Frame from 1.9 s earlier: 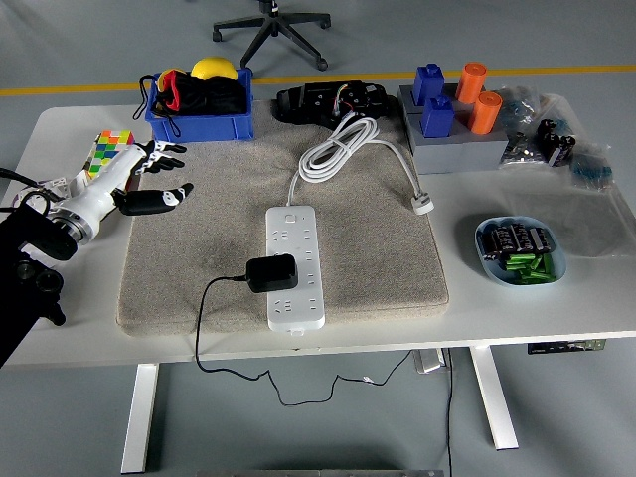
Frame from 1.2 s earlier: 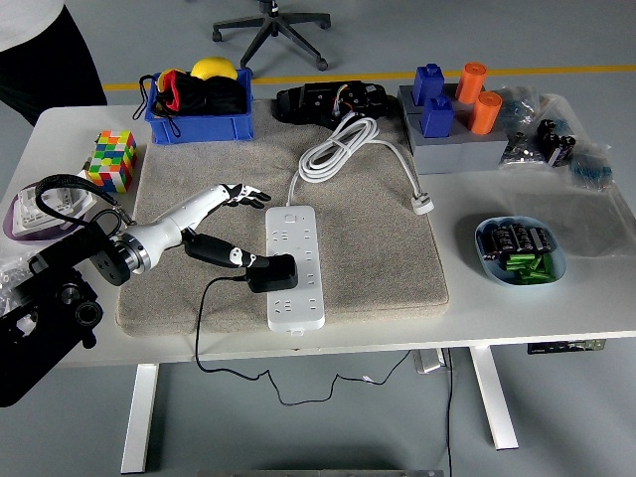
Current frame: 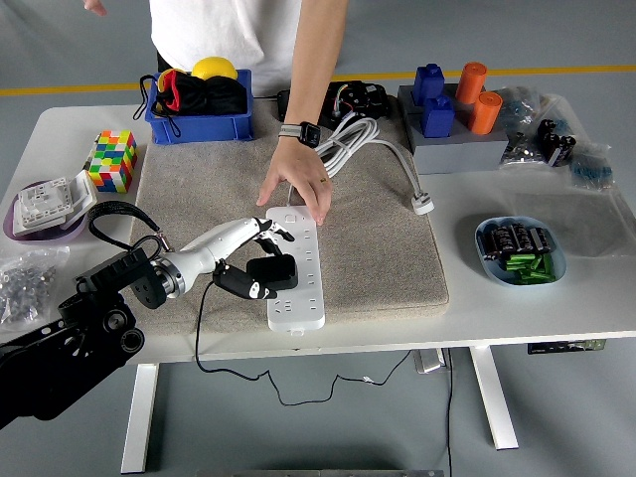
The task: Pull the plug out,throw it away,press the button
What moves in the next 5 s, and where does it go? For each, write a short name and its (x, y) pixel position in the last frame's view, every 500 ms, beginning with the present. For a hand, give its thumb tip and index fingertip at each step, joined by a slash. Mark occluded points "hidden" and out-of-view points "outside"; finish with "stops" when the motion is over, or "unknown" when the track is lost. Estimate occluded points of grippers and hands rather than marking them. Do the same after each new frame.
black power adapter plug: (271, 273) (272, 273) (274, 272) (274, 253) (242, 235) (219, 227) (217, 230) stops
white and black robot hand: (275, 295)/(293, 240) (280, 289)/(292, 248) (283, 286)/(289, 251) (282, 267)/(285, 235) (253, 246)/(252, 216) (232, 238)/(228, 208) (229, 240)/(228, 206) (234, 236)/(235, 201) (257, 229)/(264, 195) (276, 218)/(287, 205) (280, 216)/(294, 218)
human hand with watch on the right: (260, 203)/(319, 223) (264, 212)/(315, 226) (263, 214)/(315, 226) (265, 209)/(315, 227) (265, 211)/(315, 226) (263, 213)/(315, 226) (267, 211)/(316, 224) (283, 204)/(319, 220) stops
human hand on the left: (104, 13)/(87, 7) (120, 22)/(102, 14) (128, 22)/(110, 13) (131, 28)/(113, 20) (134, 30)/(118, 24) (136, 32)/(121, 27) (136, 34)/(122, 28) (137, 37)/(122, 30) (139, 38)/(125, 32) stops

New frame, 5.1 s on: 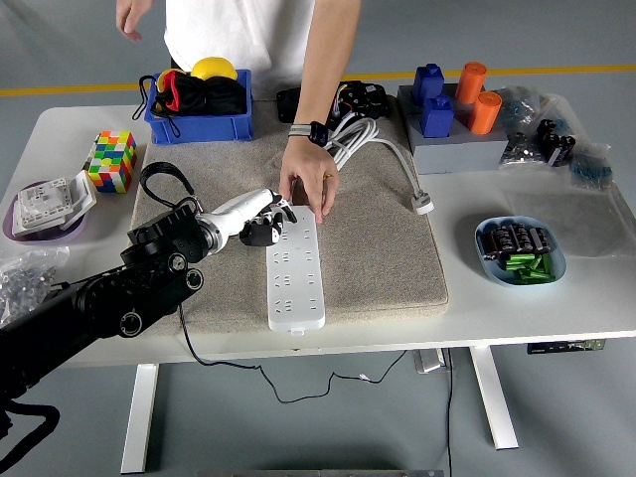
white and black robot hand: (280, 216)/(295, 221) (281, 214)/(295, 220) (279, 214)/(294, 221) (279, 215)/(294, 222) (278, 214)/(293, 222) (278, 210)/(293, 218) (289, 196)/(305, 199) (244, 157)/(260, 156) (173, 164)/(165, 124) (124, 157)/(109, 117) (101, 152)/(84, 114)
human hand with watch on the right: (284, 204)/(319, 221) (284, 204)/(319, 221) (283, 204)/(318, 222) (284, 204)/(319, 223) (284, 204)/(319, 223) (283, 204)/(318, 222) (284, 204)/(318, 221) (283, 184)/(329, 200) (197, 15)/(212, 15) outside outside
human hand on the left: (140, 39)/(127, 33) (140, 39)/(127, 34) (140, 41)/(128, 35) (141, 42)/(129, 36) (140, 41)/(128, 36) (139, 41)/(127, 36) (143, 42)/(131, 37) (134, 4)/(121, 2) outside outside outside

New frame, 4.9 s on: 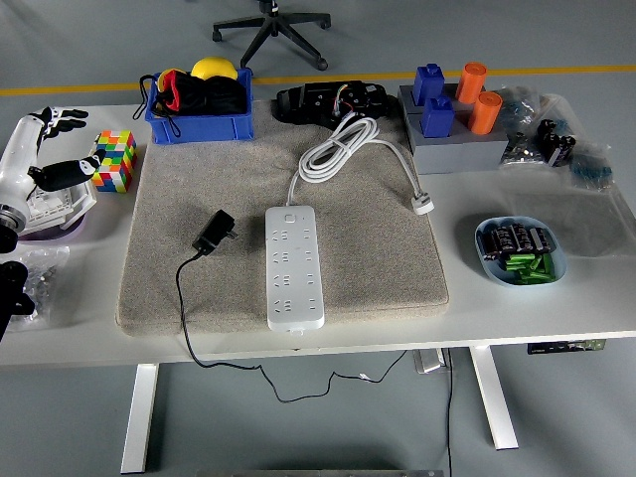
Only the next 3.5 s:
white and black robot hand: (103, 152)/(86, 114) (89, 150)/(73, 114) (89, 154)/(73, 119) (90, 157)/(74, 122) (91, 156)/(76, 121) stops

